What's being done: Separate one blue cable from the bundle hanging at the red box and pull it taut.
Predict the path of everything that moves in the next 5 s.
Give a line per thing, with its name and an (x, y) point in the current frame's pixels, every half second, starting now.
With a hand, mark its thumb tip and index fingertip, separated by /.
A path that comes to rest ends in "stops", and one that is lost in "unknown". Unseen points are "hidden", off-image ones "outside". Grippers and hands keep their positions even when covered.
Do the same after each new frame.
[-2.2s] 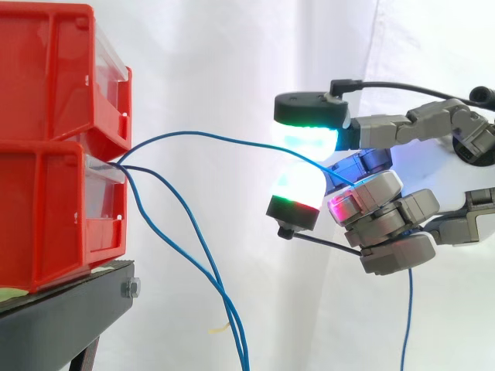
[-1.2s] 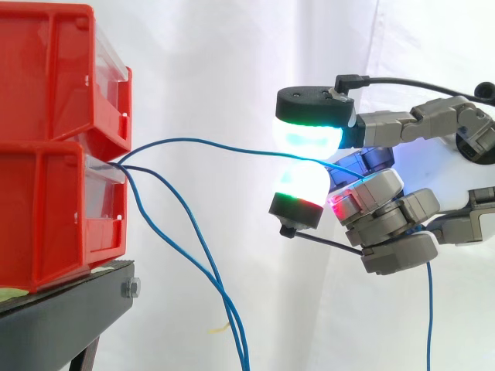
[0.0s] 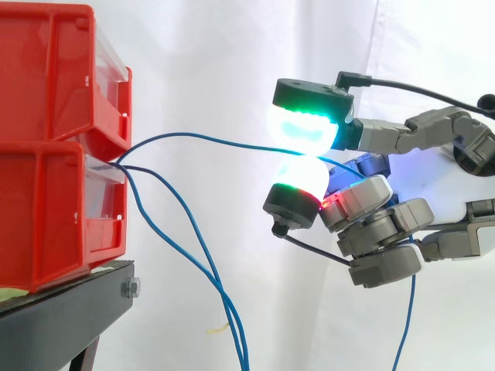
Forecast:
blue cable: (323, 159) (319, 166) (319, 172) (317, 180) (312, 192) (307, 204) (308, 212) (312, 218) stops
five-fingered robot hand: (292, 135)/(305, 172) (290, 142)/(296, 178) (290, 148)/(293, 183) (292, 157)/(293, 192) (296, 172)/(295, 206) (301, 187)/(298, 221) (302, 195)/(300, 230) (302, 200)/(302, 235) stops

